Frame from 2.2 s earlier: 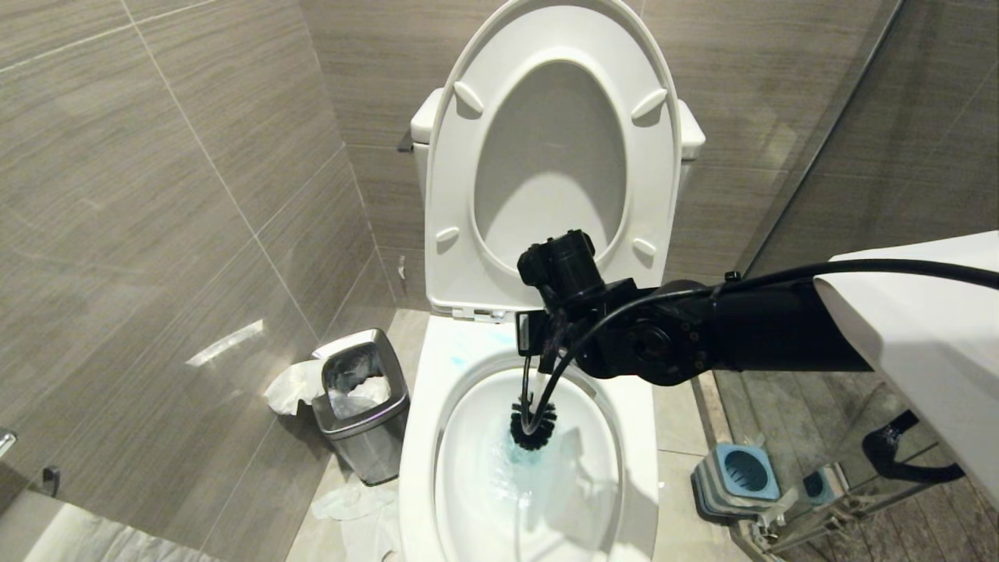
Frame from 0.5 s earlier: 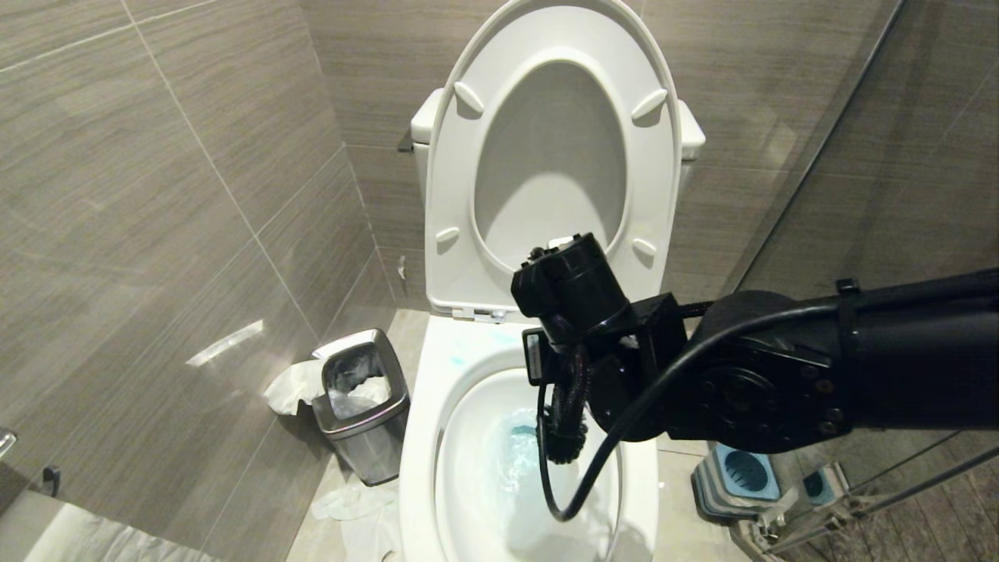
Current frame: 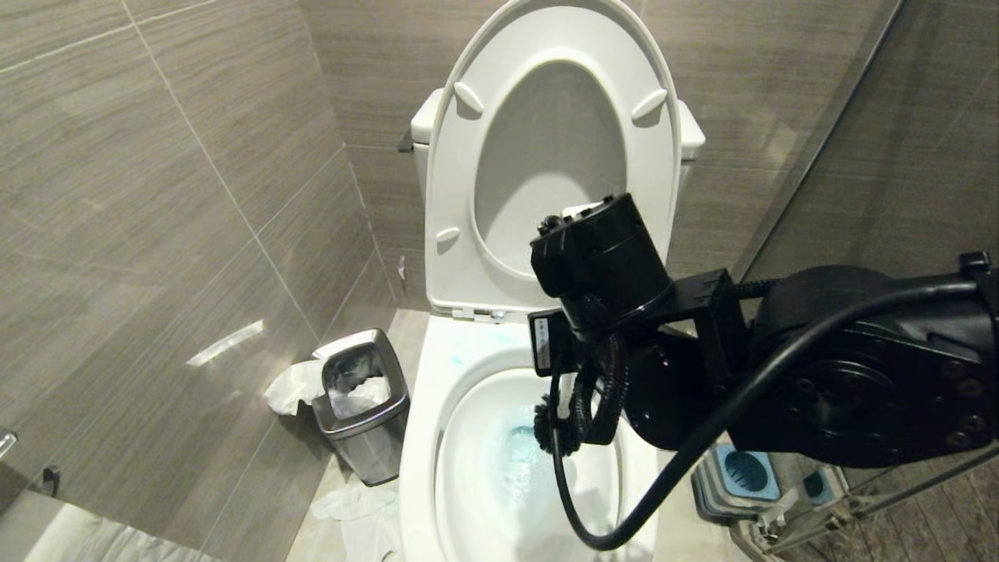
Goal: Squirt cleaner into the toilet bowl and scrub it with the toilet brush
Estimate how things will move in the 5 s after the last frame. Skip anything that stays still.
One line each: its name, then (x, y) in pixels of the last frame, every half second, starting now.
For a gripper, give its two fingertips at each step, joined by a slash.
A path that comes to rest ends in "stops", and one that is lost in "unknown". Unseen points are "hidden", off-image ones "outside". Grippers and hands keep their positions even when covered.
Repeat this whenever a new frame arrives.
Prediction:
white toilet brush with black bristles: (568, 347) (548, 334) (556, 351) (562, 356) (567, 360) (561, 365) (549, 394) (540, 404) (540, 398) (556, 365) (582, 309)
robot's right gripper: (566, 314)/(581, 312) (550, 301)/(564, 301) (554, 320)/(567, 320) (561, 326)/(575, 326) (567, 329)/(581, 328) (558, 333)/(572, 333) (550, 358)/(563, 357) (543, 369)/(553, 368) (543, 361)/(553, 361) (555, 330)/(567, 329) (579, 282)/(592, 282)

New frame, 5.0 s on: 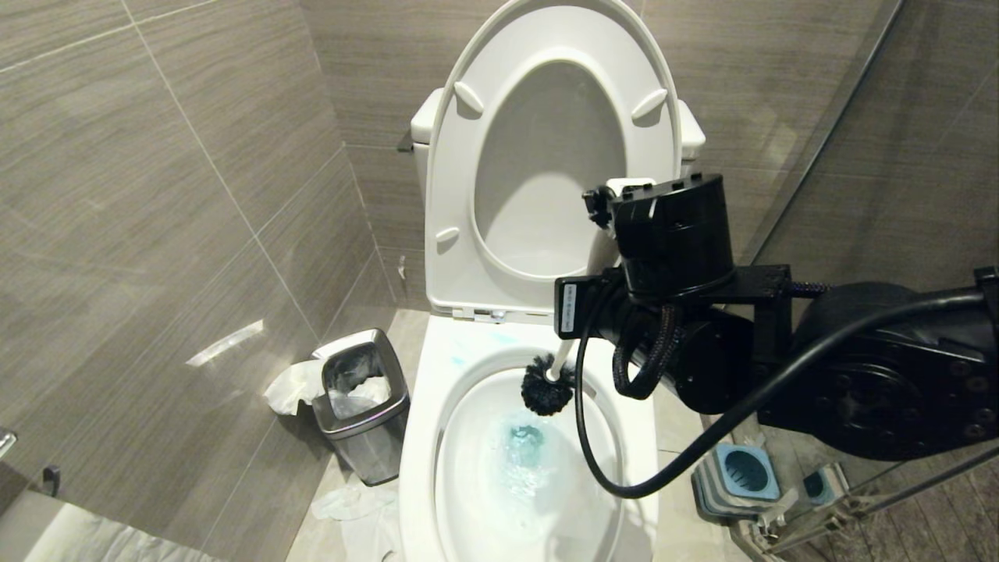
white toilet brush with black bristles: (582, 309) (586, 306) (589, 317) (586, 344) (576, 340) (604, 335) (667, 301) (732, 275) (809, 283) (837, 330) (815, 382)
robot's right gripper: (579, 282)/(592, 282) (583, 275)/(597, 274) (583, 282)/(597, 281) (581, 316)/(594, 315) (565, 312)/(579, 311) (594, 306)/(608, 305) (666, 260)/(682, 259) (744, 223)/(760, 224) (825, 234)/(840, 237) (851, 287)/(866, 288) (828, 343)/(841, 345)

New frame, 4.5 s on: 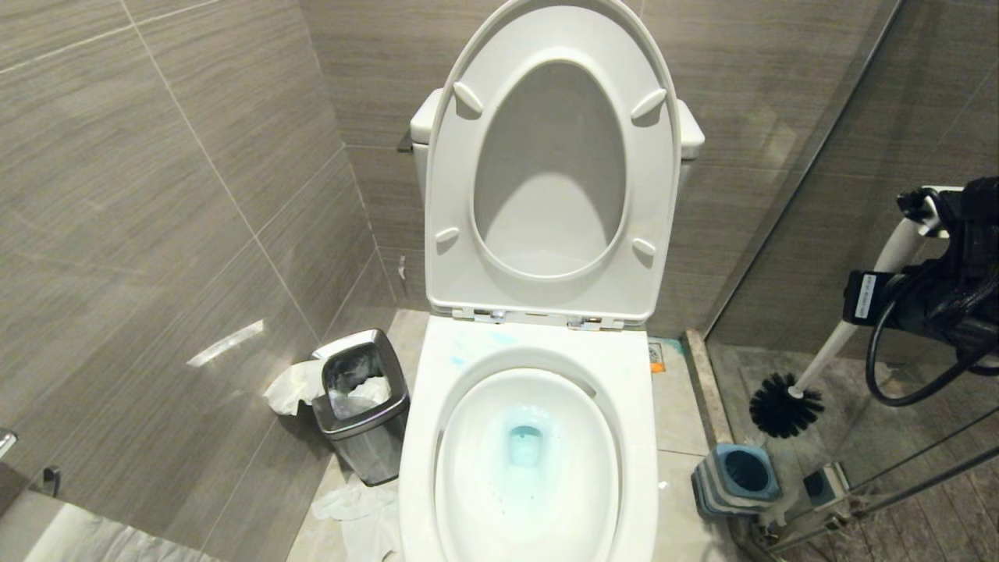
white toilet brush with black bristles: (838, 334) (813, 385) (800, 399) (789, 407) (784, 411) (778, 415) (774, 420) (773, 429) (775, 431) stops
robot's right gripper: (851, 291)/(865, 292) (826, 345)/(839, 347) (813, 368)/(825, 370) (800, 375)/(812, 377) (790, 379)/(800, 381) (782, 384)/(793, 386) (776, 399)/(787, 400) (772, 415)/(782, 417) (758, 417)/(800, 424) (759, 424)/(820, 433) (776, 455)/(852, 465)

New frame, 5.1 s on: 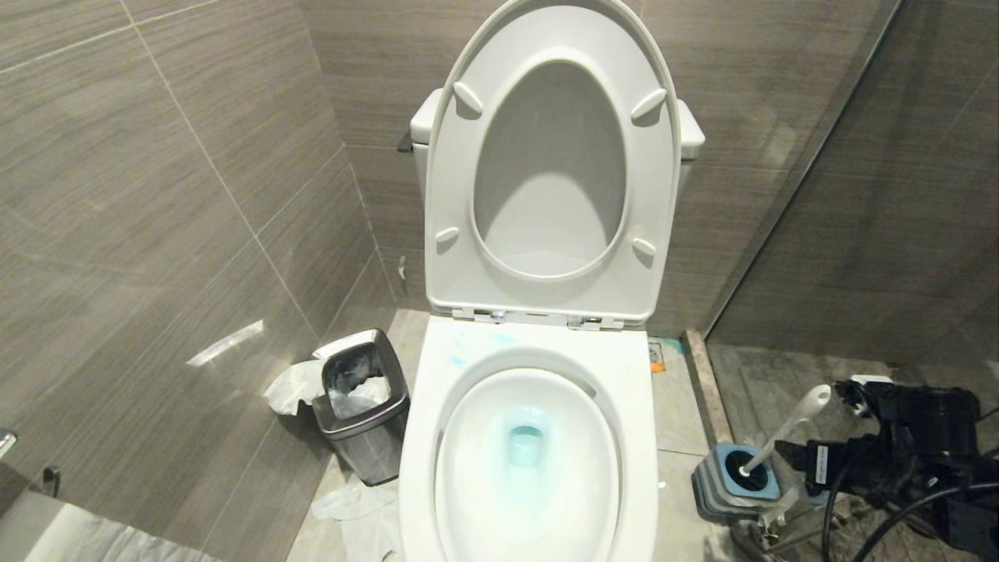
robot's right gripper: (780, 446)/(858, 454) (803, 374)/(888, 369) (881, 333)/(961, 326) (947, 319)/(949, 319) outside outside outside outside outside outside outside

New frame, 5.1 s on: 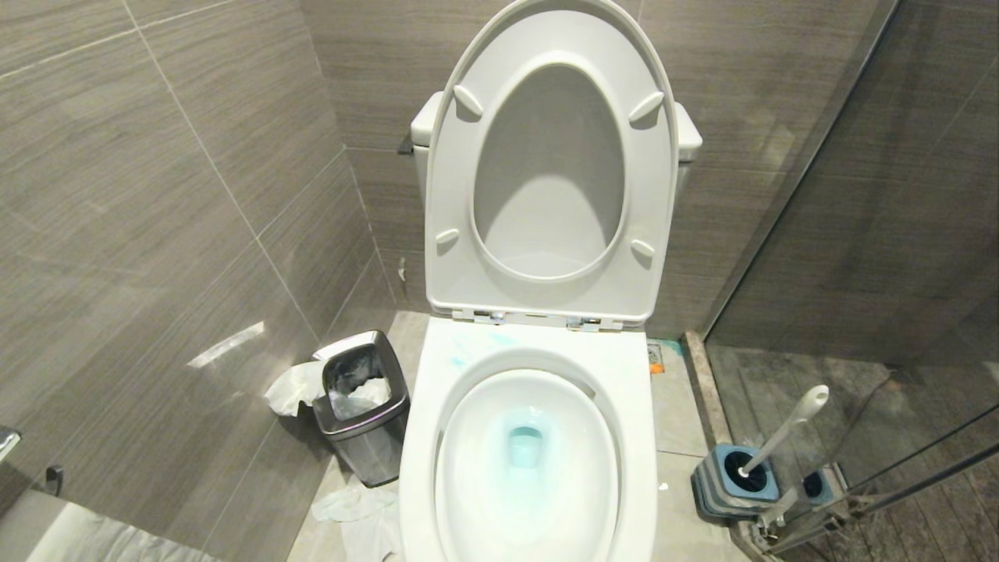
crumpled white tissue: hidden hidden hidden hidden hidden hidden (16, 200) (89, 92) (181, 25) (244, 56) (288, 75)
robot's left gripper: outside outside outside outside outside outside outside/(2, 322) (118, 45)/(121, 45) outside (324, 66)/(326, 66) (296, 72)/(298, 72)

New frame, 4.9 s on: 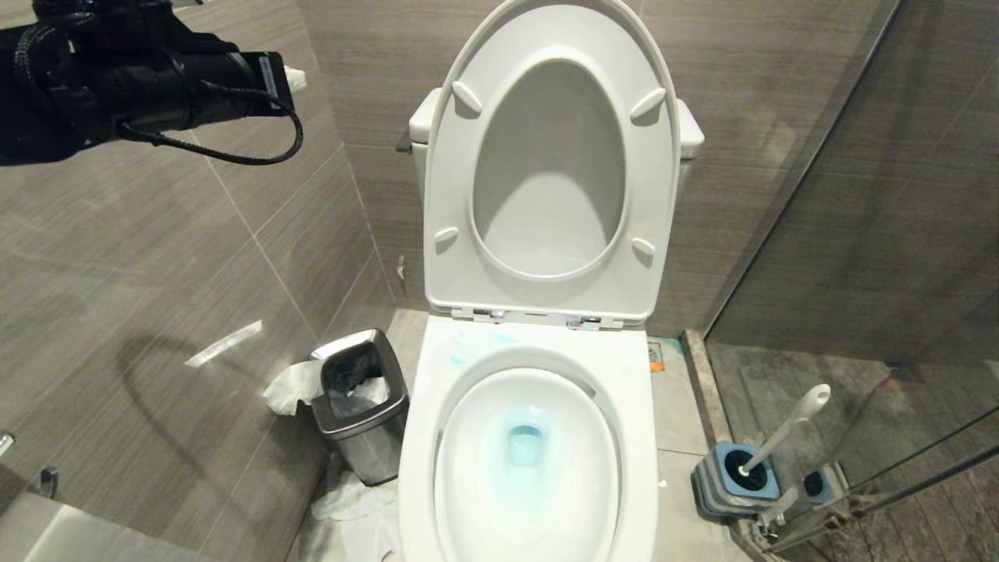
white toilet brush with black bristles: (782, 432) (782, 432) (785, 429) (795, 421) (811, 410) (813, 409) stops
crumpled white tissue: (290, 80) (283, 62) (284, 58) (278, 42) (264, 19) (260, 7) (262, 3) hidden hidden hidden hidden
robot's left gripper: (300, 77)/(302, 77) (294, 60)/(296, 60) (290, 50)/(291, 50) (283, 30)/(285, 30) (272, 11)/(274, 11) outside outside outside outside outside (349, 9)/(351, 9)

